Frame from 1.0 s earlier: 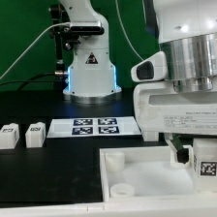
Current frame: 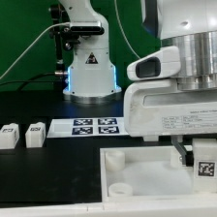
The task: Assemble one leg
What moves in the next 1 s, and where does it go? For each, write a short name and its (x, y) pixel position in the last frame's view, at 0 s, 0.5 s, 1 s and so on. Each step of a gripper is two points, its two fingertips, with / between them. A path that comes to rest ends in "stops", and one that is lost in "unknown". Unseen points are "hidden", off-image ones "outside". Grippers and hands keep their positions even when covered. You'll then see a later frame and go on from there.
white table leg with marker: (206, 165) (194, 165) (193, 165)
white square tabletop: (158, 175) (153, 173) (153, 173)
gripper: (193, 165)/outside (184, 164)/(207, 166) (184, 156)/(210, 158)

